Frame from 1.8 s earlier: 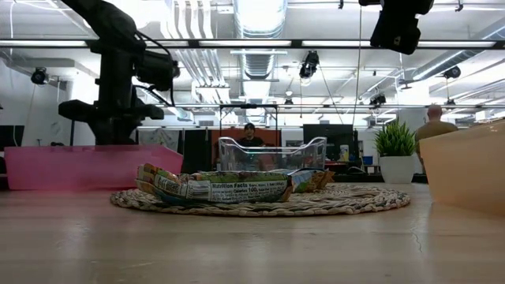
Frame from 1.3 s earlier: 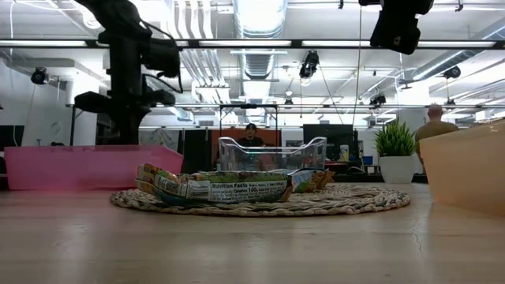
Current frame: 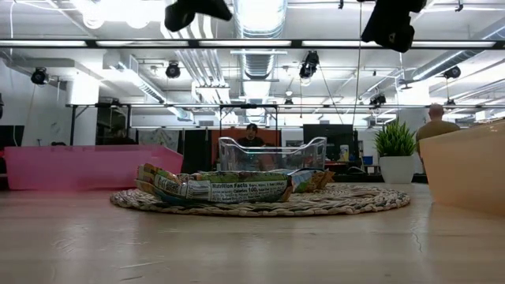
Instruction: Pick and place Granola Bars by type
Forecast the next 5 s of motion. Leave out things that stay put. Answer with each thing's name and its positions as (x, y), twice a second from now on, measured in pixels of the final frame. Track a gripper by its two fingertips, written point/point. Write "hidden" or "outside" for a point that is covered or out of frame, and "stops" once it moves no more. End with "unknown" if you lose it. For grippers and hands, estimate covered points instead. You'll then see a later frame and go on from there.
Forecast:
robot's left gripper: (228, 18)/(228, 18) outside outside outside outside outside stops
robot's right gripper: (364, 40)/(364, 40) (354, 32)/(354, 32) (348, 24)/(348, 24) (325, 19)/(325, 19) (300, 18)/(300, 18) (295, 5)/(295, 6) (306, 26)/(305, 26) (323, 55)/(320, 61) (322, 56)/(313, 68) (324, 73)/(314, 83) (324, 113)/(309, 119)

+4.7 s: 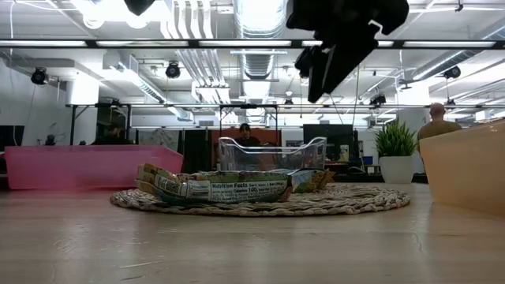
green and brown granola bar: (290, 181) (290, 181) (290, 181) (290, 181) (290, 181) (290, 181) (289, 181) (287, 180) (287, 169) (290, 113) (330, 63)
robot's right gripper: (326, 93)/(314, 101) (320, 124)/(305, 129) (321, 134)/(306, 138) (320, 155)/(305, 156) (316, 176)/(303, 175) (312, 183)/(300, 180) (311, 193)/(300, 189) (307, 191)/(301, 189) (307, 188)/(303, 187) (315, 125)/(312, 126) (340, 68)/(336, 72)

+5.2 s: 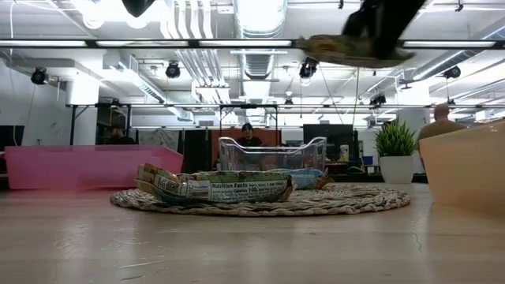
green and brown granola bar: (355, 51) (425, 48) (462, 66) (499, 85) (499, 90) hidden hidden hidden hidden hidden hidden
robot's right gripper: (381, 60)/(376, 65) (465, 47)/(460, 54) outside outside outside outside outside (455, 38)/(456, 42) (416, 33)/(416, 34) (396, 40)/(396, 40) (388, 47)/(388, 47)

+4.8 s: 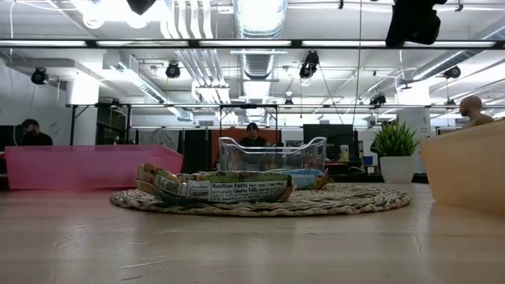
robot's left gripper: outside (212, 14)/(215, 6) (229, 30)/(236, 8) (227, 19)/outside (226, 36)/(231, 3) (217, 85)/(219, 58) (219, 92)/(222, 68) (213, 125)/(216, 111) (208, 143)/(212, 132) (213, 179)/(217, 175) (204, 198)/(209, 201)
robot's right gripper: (390, 45)/(390, 45) (384, 50)/(384, 50) (385, 50)/(385, 50) (385, 51)/(385, 51) (385, 51)/(385, 51) (386, 50)/(386, 50) (388, 26)/(388, 26) outside outside outside outside

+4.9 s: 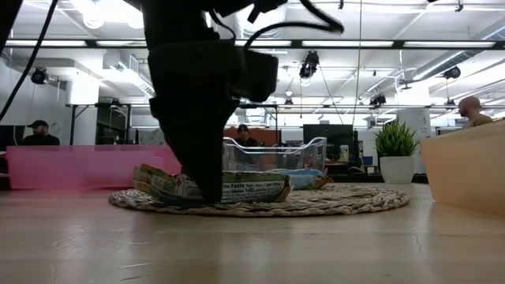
granola bar with nutrition label: (211, 188) (210, 187) (231, 160) (287, 94) (347, 30) hidden hidden hidden hidden (503, 9) (499, 21)
robot's left gripper: (207, 196)/(212, 198) (206, 195)/(209, 195) (216, 186)/(218, 185) (295, 92)/(300, 85) (338, 44)/(345, 34) outside outside outside outside outside outside

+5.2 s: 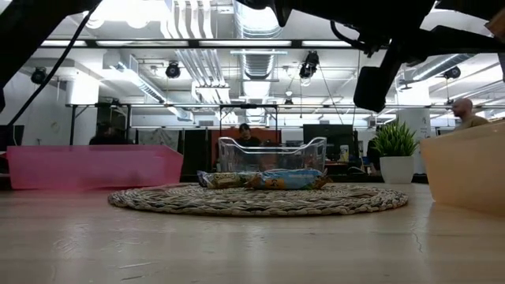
robot's left gripper: outside outside (503, 47)/outside outside outside outside outside (286, 8)/(286, 8) (214, 8)/(214, 8) (206, 12)/(206, 12) (206, 12)/(206, 12)
robot's right gripper: outside outside outside outside outside outside outside outside outside (330, 20)/(330, 20) (312, 58)/(312, 58)

